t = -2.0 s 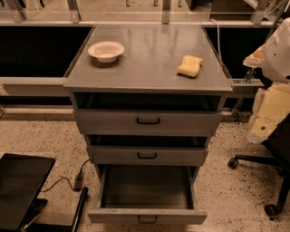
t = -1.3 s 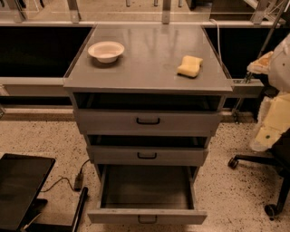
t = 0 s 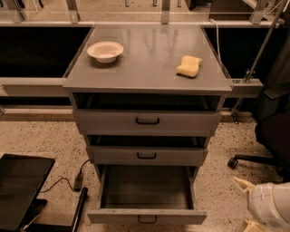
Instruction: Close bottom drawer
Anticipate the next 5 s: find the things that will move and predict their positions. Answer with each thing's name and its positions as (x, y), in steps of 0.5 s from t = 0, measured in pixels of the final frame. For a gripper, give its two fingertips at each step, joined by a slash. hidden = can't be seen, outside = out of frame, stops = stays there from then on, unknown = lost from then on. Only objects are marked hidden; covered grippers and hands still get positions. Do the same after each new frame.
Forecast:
white gripper with yellow fingers: (233, 179)/(238, 230) (215, 187)/(221, 230) (205, 188)/(211, 230) (193, 189)/(197, 230) (175, 187)/(175, 230) (173, 188)/(173, 230) (169, 191)/(168, 230) (169, 191)/(168, 230) (170, 193)/(168, 230) stops

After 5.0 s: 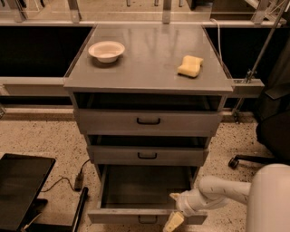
white gripper with yellow fingers: (170, 195)/(166, 230) (172, 198)/(168, 230) (174, 201)/(170, 230) (176, 204)/(171, 230) (176, 204)/(171, 230) (177, 209)/(173, 228) (179, 213)/(175, 224) stops

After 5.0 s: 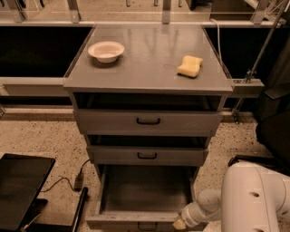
white gripper with yellow fingers: (178, 214)/(174, 226) (178, 214)/(174, 226) (179, 211)/(172, 227) (180, 207)/(169, 230) (181, 202)/(167, 230) (184, 205)/(167, 230) (189, 229)/(174, 230) outside outside outside (179, 229)/(165, 230)

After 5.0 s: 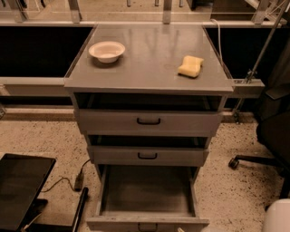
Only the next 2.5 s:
grey drawer with black handle: (147, 199) (147, 193) (147, 189) (147, 186) (147, 181) (147, 175)
white gripper with yellow fingers: (179, 229)/(165, 230) (174, 221)/(160, 230) (171, 215)/(156, 230) (170, 211)/(155, 230) (169, 202)/(154, 230) (166, 195)/(152, 228)

